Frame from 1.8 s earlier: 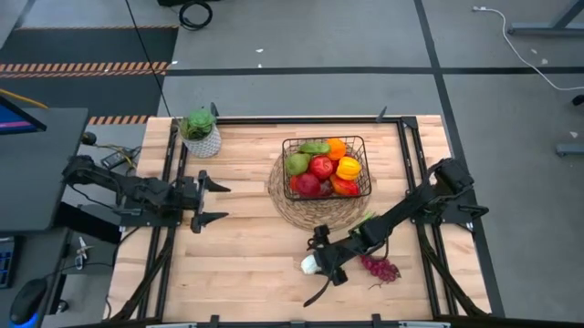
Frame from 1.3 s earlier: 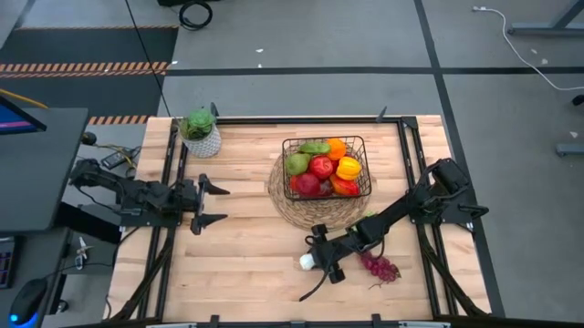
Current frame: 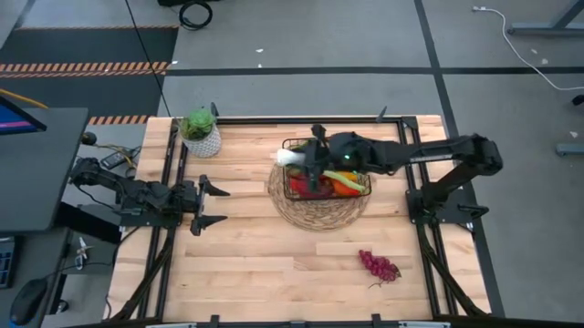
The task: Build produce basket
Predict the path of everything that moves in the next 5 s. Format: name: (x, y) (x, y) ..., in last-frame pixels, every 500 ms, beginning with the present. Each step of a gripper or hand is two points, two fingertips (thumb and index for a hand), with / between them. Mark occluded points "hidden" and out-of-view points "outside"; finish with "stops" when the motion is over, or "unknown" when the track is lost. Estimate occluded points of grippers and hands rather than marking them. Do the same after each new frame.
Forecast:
robot's right gripper: (287, 165)/(289, 154) (286, 163)/(287, 152) (293, 168)/(297, 146) (294, 204)/(294, 180) (327, 247)/(330, 225) (358, 263)/(366, 243) (372, 268)/(379, 249) (374, 267)/(379, 252) (367, 256)/(370, 248) (347, 235)/(349, 227) (340, 220)/(343, 211)

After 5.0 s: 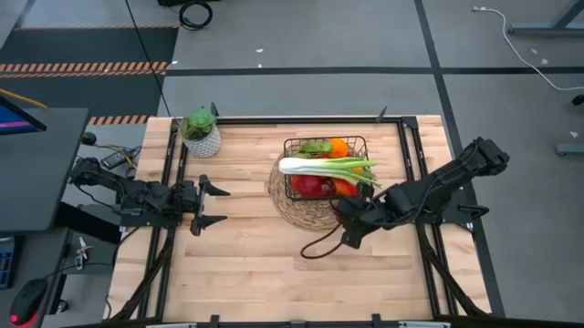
purple grape bunch: hidden hidden (310, 191) (311, 179) (311, 167) (312, 155) (321, 147) (328, 146) (328, 155) (329, 155) (333, 147)
robot's right gripper: (340, 220)/(343, 211) (320, 214)/(321, 205) (304, 200)/(305, 189) (299, 175)/(300, 165) (300, 163)/(301, 153) (306, 159)/(307, 149) (323, 144)/(323, 135) (321, 145)/(322, 137) (323, 166)/(324, 156) (327, 163)/(324, 156) (325, 154)/(320, 150)

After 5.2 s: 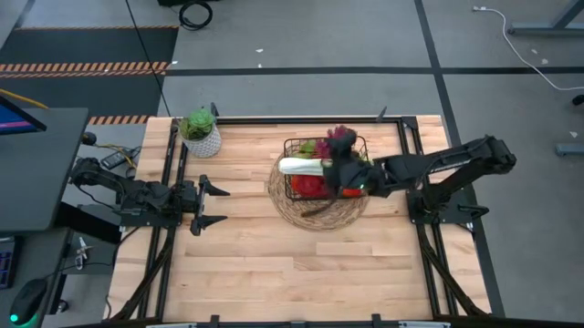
purple grape bunch: (335, 144) (342, 136) (348, 137) (350, 142) (349, 144) stops
robot's right gripper: (326, 147)/(325, 140) (334, 136)/(339, 128) (341, 139)/(345, 133) (343, 148)/(347, 141) (339, 149)/(344, 138) (333, 160)/(335, 147) (351, 169)/(350, 155) (367, 179)/(362, 165) (369, 188)/(364, 175) stops

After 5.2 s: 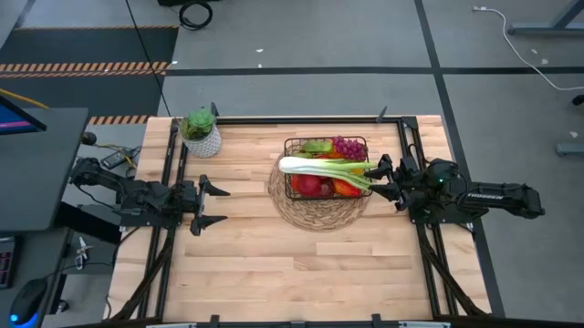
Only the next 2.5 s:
human hand: outside outside outside outside (2, 311)/(16, 287) (6, 307)/(27, 281)

